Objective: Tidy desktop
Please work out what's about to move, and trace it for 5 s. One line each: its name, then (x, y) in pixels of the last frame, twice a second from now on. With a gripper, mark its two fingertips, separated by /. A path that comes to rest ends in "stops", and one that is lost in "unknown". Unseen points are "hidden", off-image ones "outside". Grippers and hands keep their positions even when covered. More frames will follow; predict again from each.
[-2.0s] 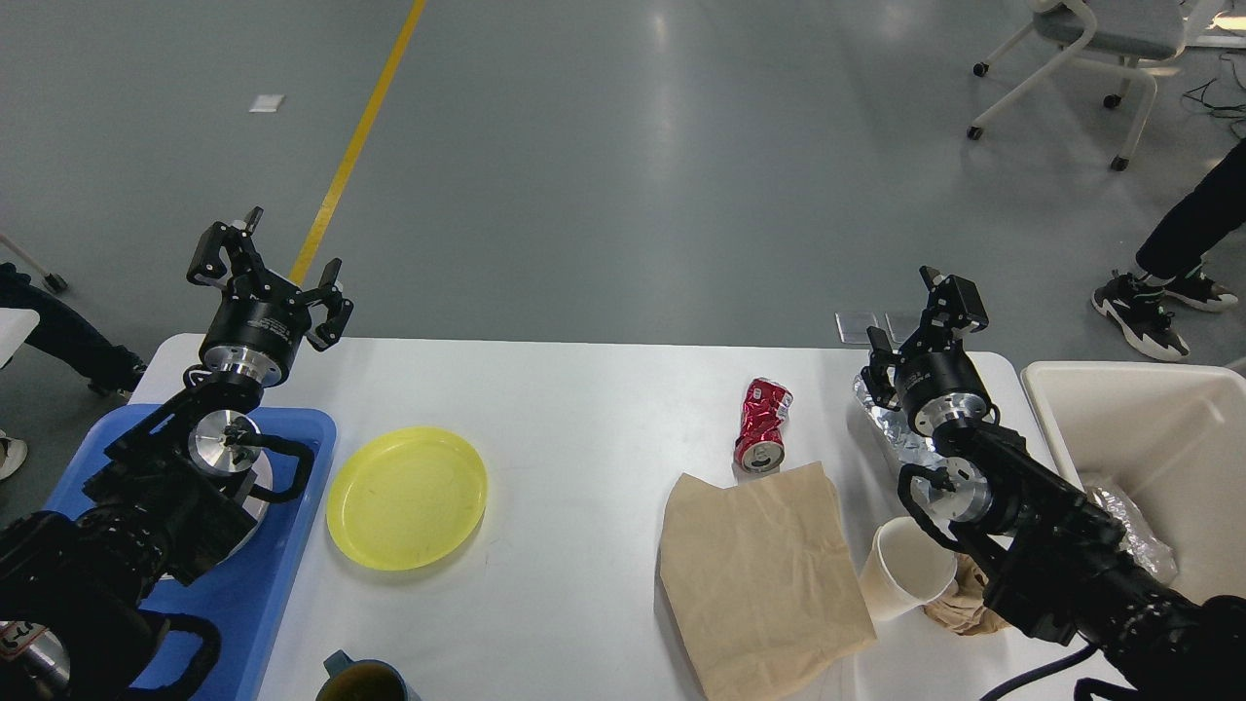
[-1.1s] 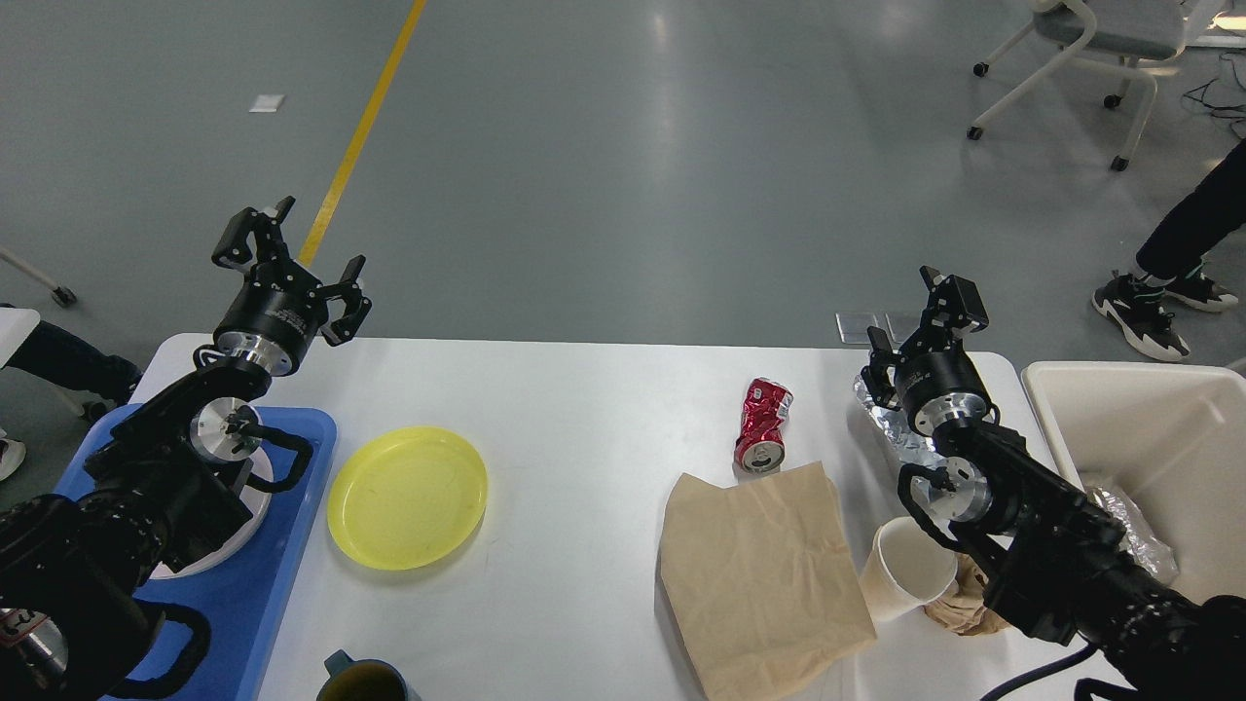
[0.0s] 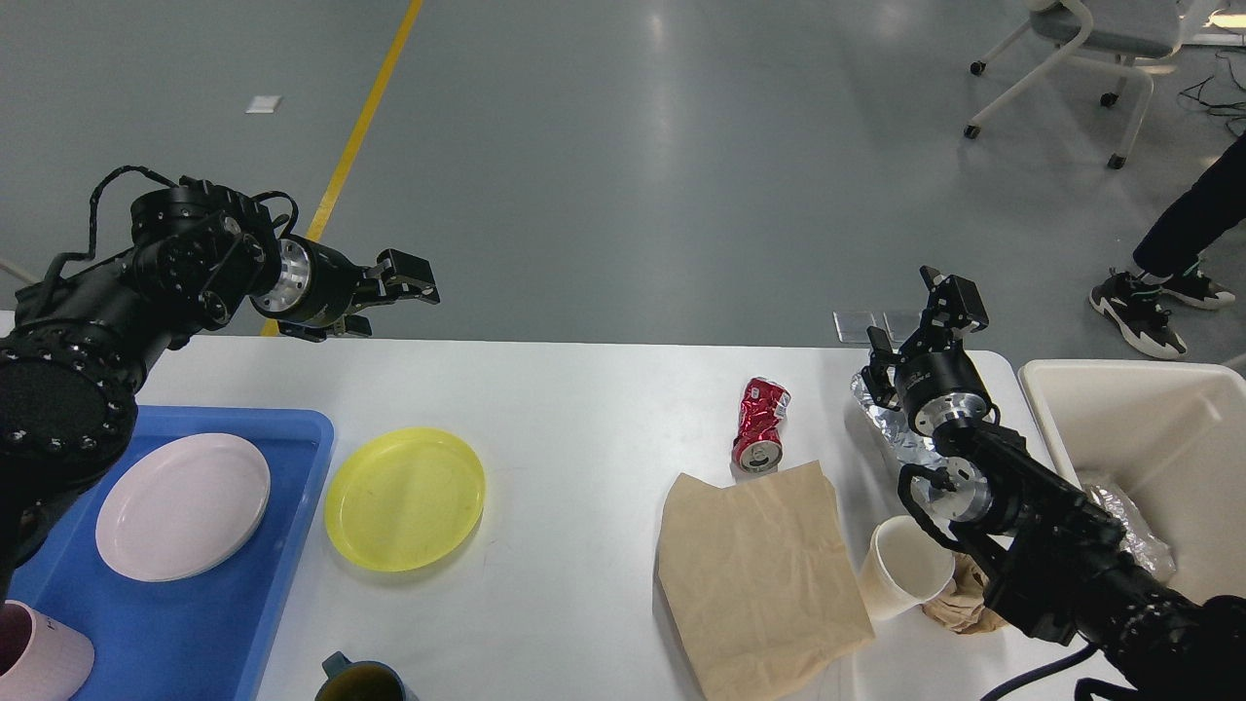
dark teal mug: (366, 695) (366, 695) (366, 695) (366, 695) (366, 695) (366, 695) (366, 695) (369, 697) (382, 606) (254, 617) (164, 630)
robot's left gripper: (431, 284)/(366, 311) (450, 416)/(376, 422) (340, 509)/(251, 496) (352, 563)/(262, 549) (348, 680)/(256, 661) outside/(270, 698) outside outside (331, 594)/(331, 594) (166, 629)/(166, 629) (104, 645)/(104, 645)

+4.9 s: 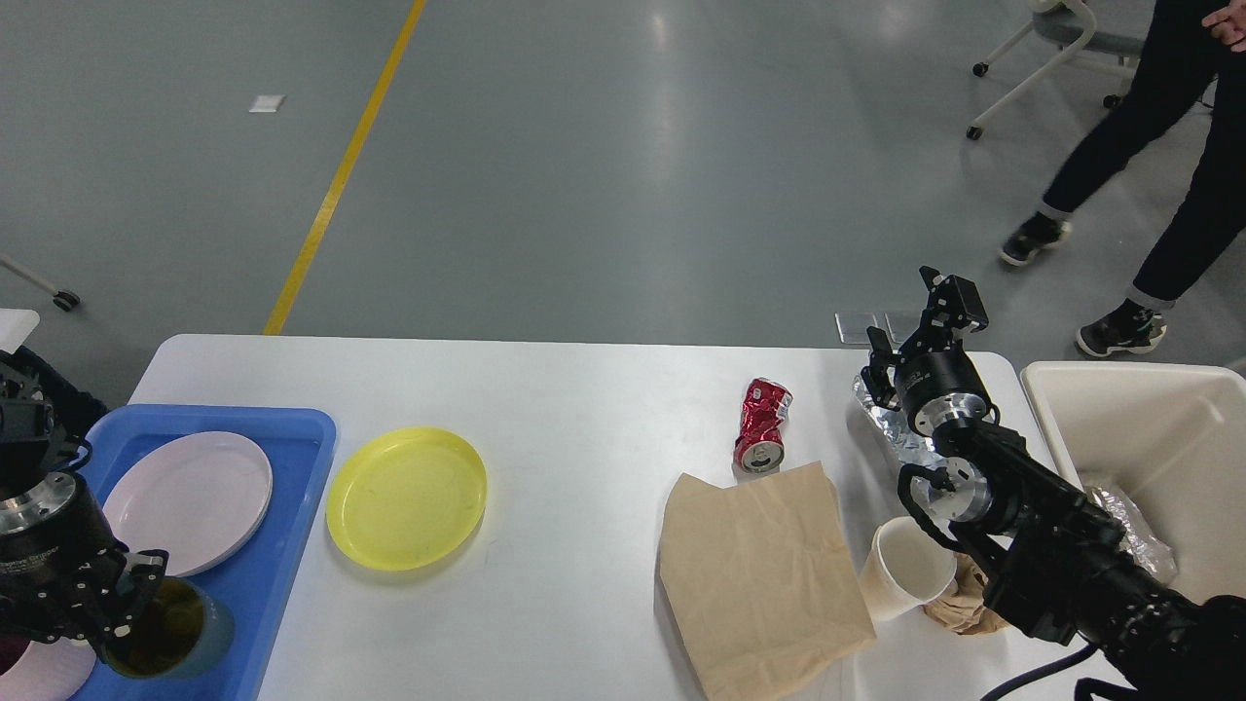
robot's left gripper: (108, 647)/(108, 647) (105, 671)/(105, 671) (109, 676)/(92, 680) (145, 655)/(65, 675) (154, 582)/(51, 605) (306, 426)/(213, 433) (408, 509)/(330, 518) (390, 546)/(317, 565) (383, 553)/(313, 576) (375, 555)/(309, 582) (378, 536)/(324, 559)

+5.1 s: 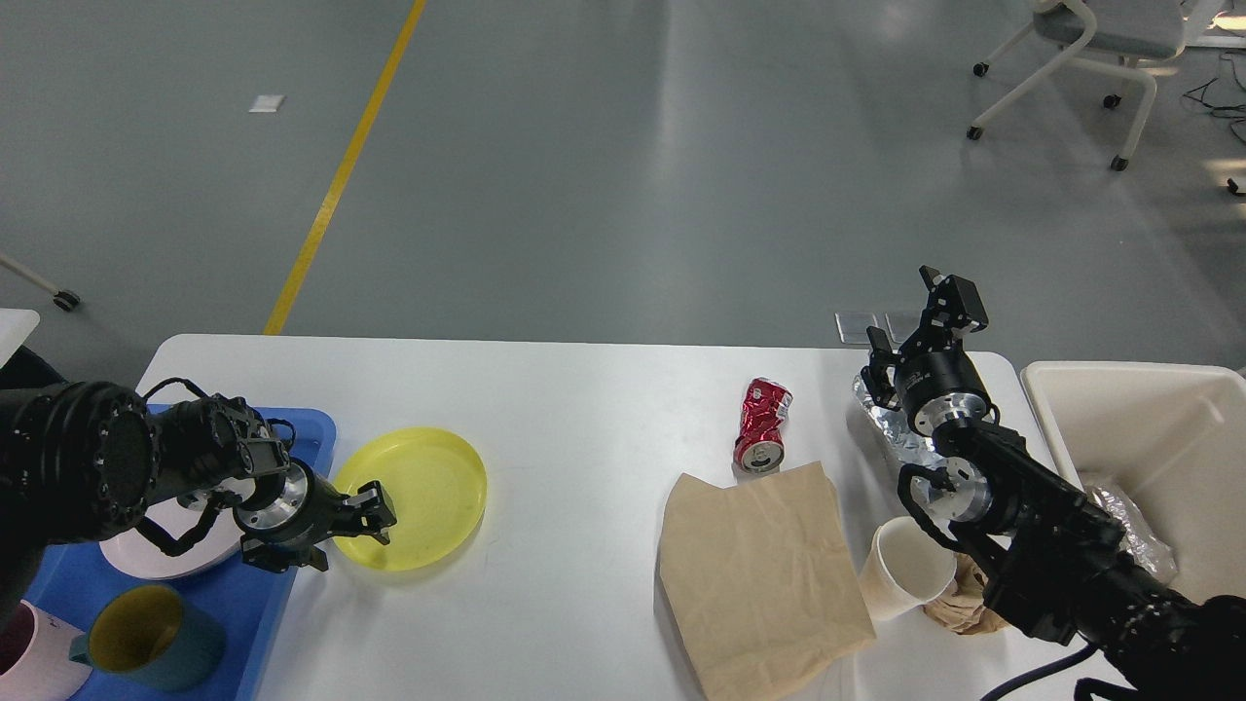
yellow plate: (407, 498) (407, 498) (428, 562) (423, 502) (372, 436) (231, 422) (160, 465) (156, 480) (156, 493) stops
robot's left gripper: (376, 540)/(326, 561) (361, 563)/(341, 572) (350, 598)/(350, 598) (337, 532)/(337, 532) (268, 394)/(268, 394) (90, 474)/(90, 474) (65, 513)/(65, 513) (66, 528)/(62, 530) (87, 480)/(21, 523) (140, 415)/(79, 475) (233, 336)/(235, 408)

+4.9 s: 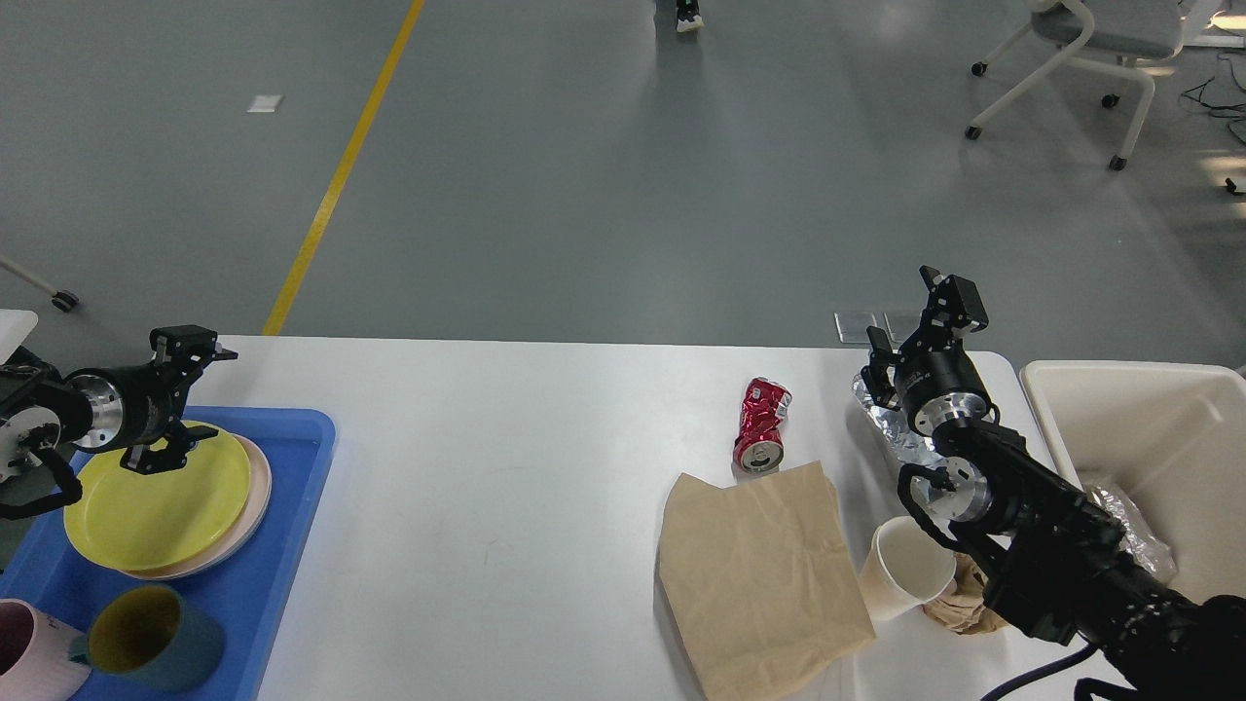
robot's left gripper: (233, 345)/(223, 417) (147, 267)/(218, 320) (100, 203)/(195, 233) (270, 153)/(348, 197) (341, 241)/(410, 281) (351, 270)/(420, 308) stops
robot's right gripper: (922, 264)/(875, 319) (923, 265)/(875, 320) (923, 264)/(875, 320) (922, 264)/(875, 319) (922, 264)/(875, 320) (923, 264)/(875, 320) (923, 264)/(875, 320) (922, 264)/(875, 320) (922, 265)/(875, 320) (984, 200)/(931, 258) (1006, 223)/(955, 281)

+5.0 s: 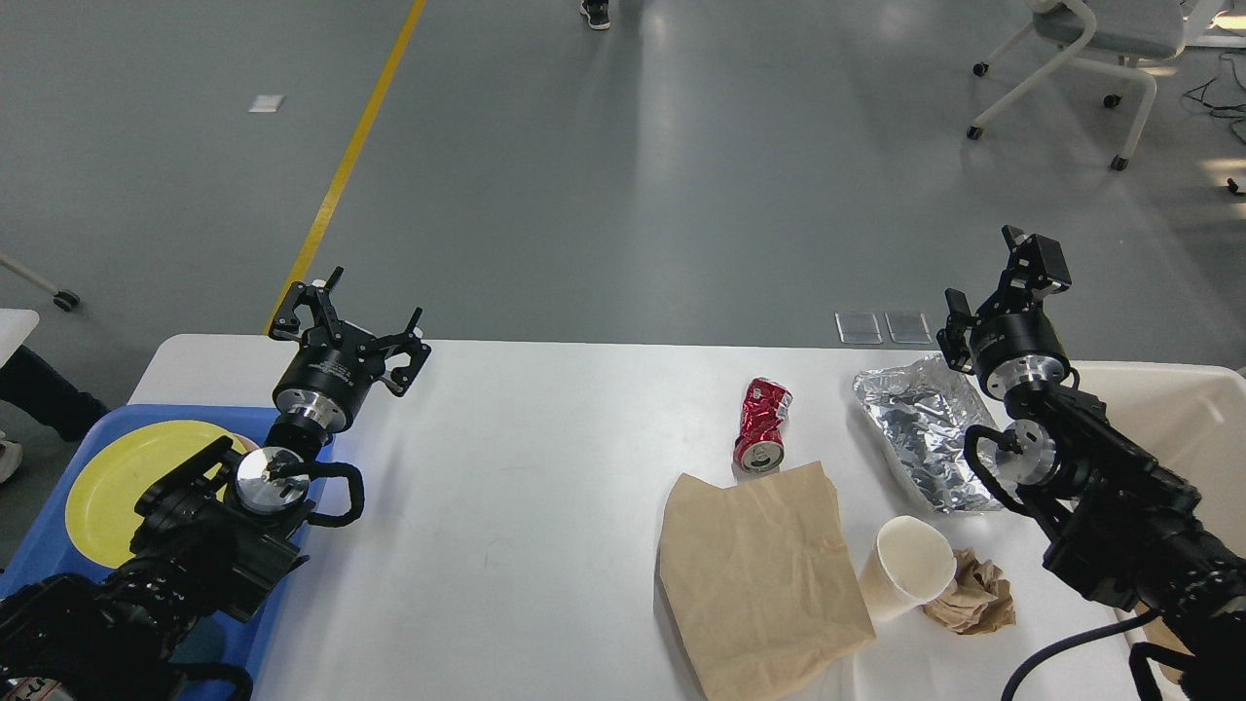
flat brown paper bag: (763, 580) (763, 580) (763, 580) (763, 580) (763, 580) (764, 582) (765, 584) (766, 590) (791, 508) (842, 379) (995, 319)
robot's right gripper: (1006, 224)/(954, 282) (1037, 219)/(984, 278) (878, 210)/(892, 267) (835, 346)/(906, 354) (839, 442)/(922, 430) (806, 482)/(885, 467) (787, 510)/(852, 502) (798, 524)/(798, 524) (808, 468)/(808, 468) (888, 286)/(888, 286) (1079, 246)/(1079, 246)

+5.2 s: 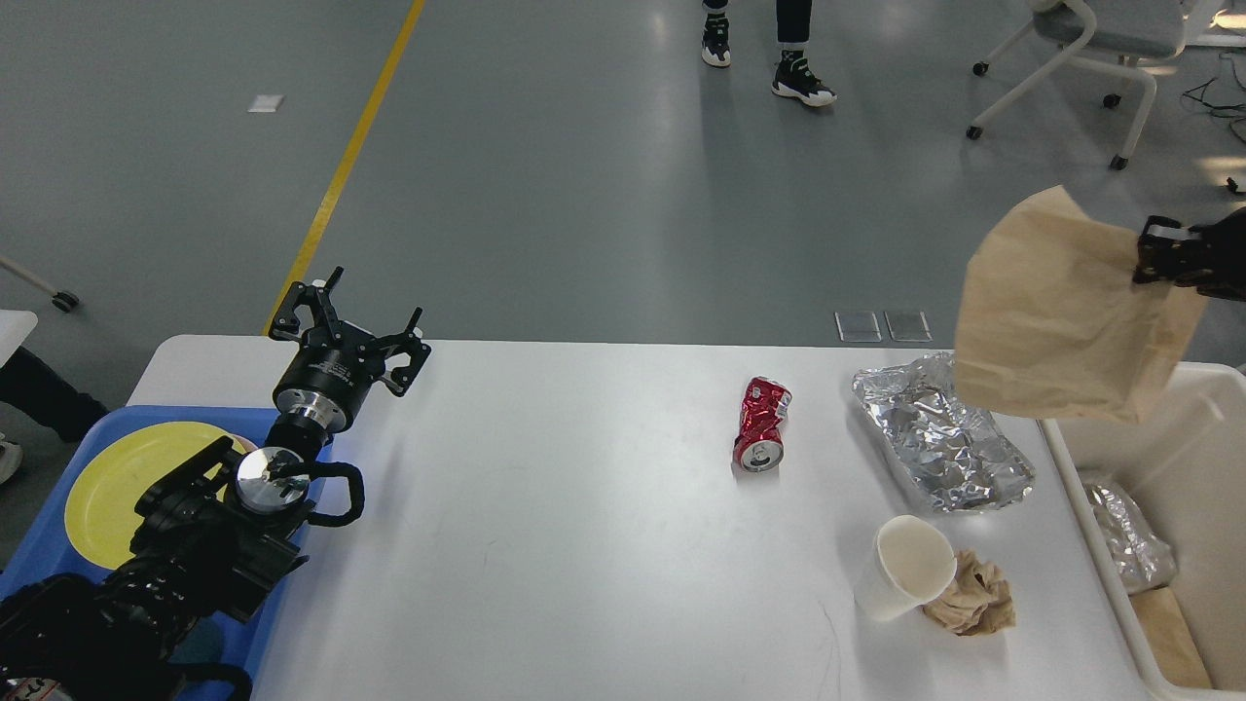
flat brown paper bag: (1075, 312) (1237, 459) (1208, 532) (1180, 574) stops
crumpled aluminium foil tray: (942, 434) (942, 434) (942, 434) (942, 434) (942, 434) (942, 434) (942, 434) (942, 434) (942, 431) (961, 399) (1036, 298)
robot's right gripper: (1204, 287)/(1204, 287) outside (1211, 424)/outside (928, 291)/(1010, 292) (872, 319)/(964, 306) (861, 360)/(944, 349) (851, 423)/(922, 410) (859, 451)/(913, 440) (886, 451)/(886, 451) (900, 399)/(900, 399) (991, 234)/(991, 234)

